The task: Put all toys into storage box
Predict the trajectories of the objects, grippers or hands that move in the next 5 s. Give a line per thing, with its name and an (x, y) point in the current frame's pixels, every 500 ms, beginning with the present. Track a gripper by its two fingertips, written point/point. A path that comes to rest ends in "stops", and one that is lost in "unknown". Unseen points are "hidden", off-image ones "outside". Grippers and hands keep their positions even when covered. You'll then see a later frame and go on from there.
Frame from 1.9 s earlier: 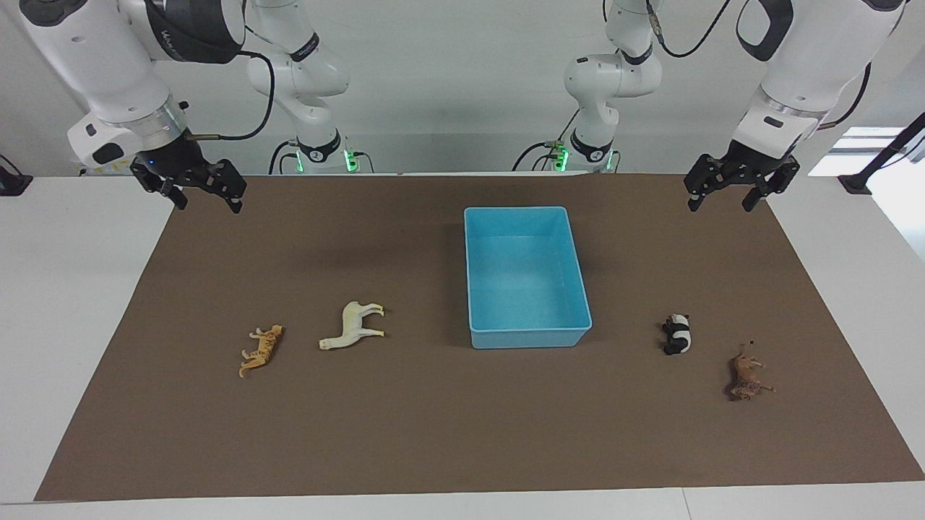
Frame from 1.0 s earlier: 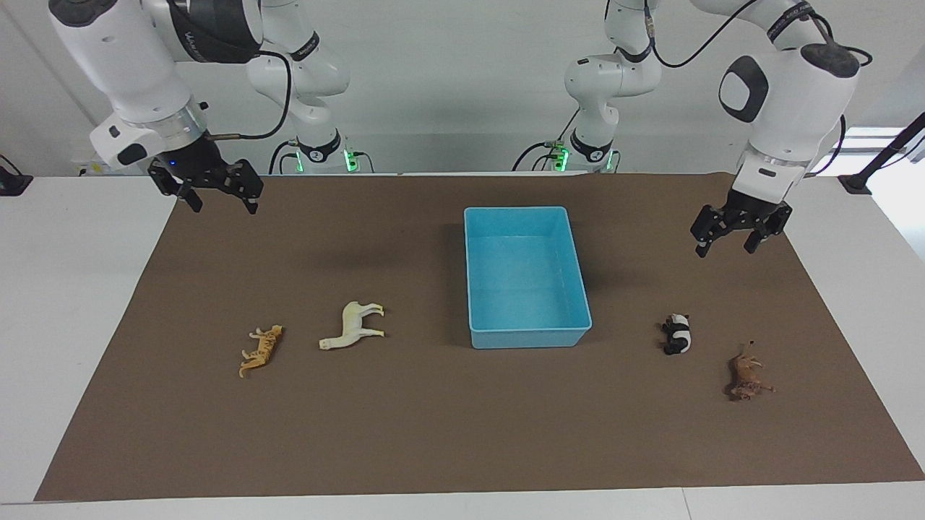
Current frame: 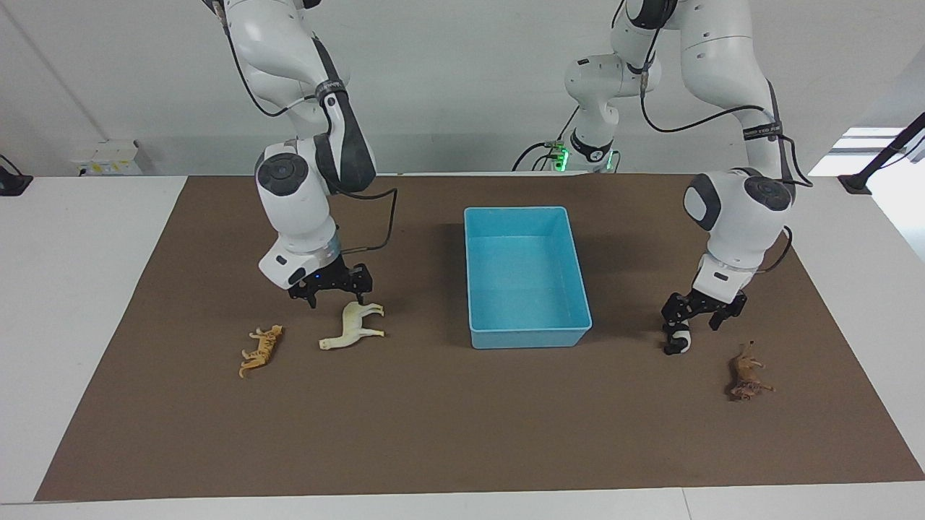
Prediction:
cream toy horse: (353, 325) (353, 325) (353, 325) (354, 328) (352, 325) (343, 303) (391, 276) (481, 260) (514, 271) stops
black and white toy panda: (676, 334) (676, 334) (677, 334) (684, 335) (652, 313) (558, 292) (510, 300) stops
robot's left gripper: (674, 332)/(713, 328) (659, 338)/(698, 335) (664, 343)/(699, 340) (668, 345)/(690, 343) (683, 320)/(706, 316) (536, 278)/(560, 271) (601, 275)/(643, 264) (780, 304)/(825, 296) (758, 346)/(801, 341) (743, 371)/(786, 368) (738, 374)/(781, 371)
robot's right gripper: (315, 306)/(359, 302) (331, 325)/(372, 320) (334, 326)/(374, 322) (341, 331)/(371, 328) (347, 332)/(366, 330) (333, 303)/(355, 300) (349, 278)/(371, 276) (479, 242)/(499, 240) (506, 270)/(529, 269) (463, 269)/(508, 273) (320, 308)/(364, 323)

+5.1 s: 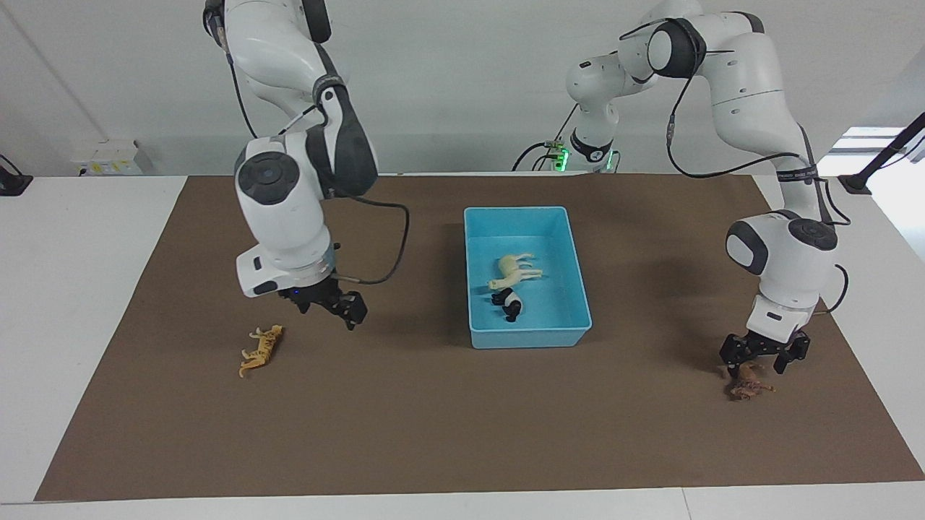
orange toy tiger: (262, 350) (262, 350) (262, 350) (262, 350) (261, 352) (266, 353) (320, 331) (450, 287) (519, 280) (519, 295) (519, 295)
brown toy lion: (747, 377) (747, 377) (754, 380) (750, 367) (678, 322) (559, 292) (532, 305) stops
robot's left gripper: (736, 374)/(779, 371) (732, 375)/(773, 373) (743, 378)/(760, 377) (753, 376)/(769, 374) (668, 309)/(683, 305) (534, 279)/(548, 274) (548, 259)/(585, 243) (657, 208)/(700, 198) (686, 201)/(729, 193) (686, 211)/(729, 204) (687, 208)/(731, 204)
robot's right gripper: (303, 311)/(346, 327) (236, 336)/(275, 348) (240, 344)/(279, 353) (241, 350)/(283, 353) (243, 352)/(282, 354) (249, 358)/(273, 359) (309, 321)/(336, 323) (474, 266)/(500, 268) (494, 272)/(528, 277) (421, 277)/(470, 282) (217, 290)/(275, 290)

